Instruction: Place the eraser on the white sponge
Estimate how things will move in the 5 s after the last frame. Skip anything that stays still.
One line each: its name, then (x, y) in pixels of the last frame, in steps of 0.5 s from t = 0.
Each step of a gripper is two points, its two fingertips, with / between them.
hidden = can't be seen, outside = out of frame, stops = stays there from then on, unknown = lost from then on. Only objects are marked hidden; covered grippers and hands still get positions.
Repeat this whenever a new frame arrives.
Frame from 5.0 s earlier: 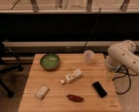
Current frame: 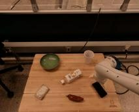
robot's right gripper: (104, 89)/(90, 80) (104, 90)/(90, 81) (104, 90)/(90, 81) (105, 91)/(90, 82) (105, 91)/(90, 83) (106, 92)/(91, 86) (107, 92)/(92, 88) (105, 92)/(95, 90) (101, 92)/(100, 91) (101, 91)/(100, 91) (101, 90)/(100, 90)

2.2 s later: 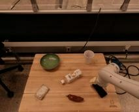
black eraser: (100, 89) (100, 89) (100, 89) (101, 89) (101, 89) (101, 89) (101, 89) (101, 88) (100, 87) (100, 86) (99, 85)
robot's right gripper: (105, 92)/(90, 84) (107, 92)/(91, 87) (107, 92)/(93, 88) (103, 92)/(97, 91) (101, 91)/(100, 91) (101, 90)/(100, 90) (101, 90)/(100, 90) (102, 89)/(101, 89) (102, 88)/(101, 88) (102, 88)/(101, 87) (102, 87)/(101, 87)

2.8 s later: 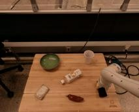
black eraser: (101, 89) (101, 88) (100, 87) (100, 86) (99, 85) (99, 84) (98, 83) (97, 83) (97, 82) (96, 81) (96, 80)
robot's right gripper: (101, 90)/(100, 90) (101, 89)/(101, 89) (102, 89)/(101, 88) (102, 88)/(101, 88) (102, 87)/(101, 87) (102, 86)/(101, 86) (104, 86)/(97, 85) (102, 85)/(96, 85) (101, 84)/(95, 84) (98, 82)/(96, 82) (96, 81)/(94, 82)

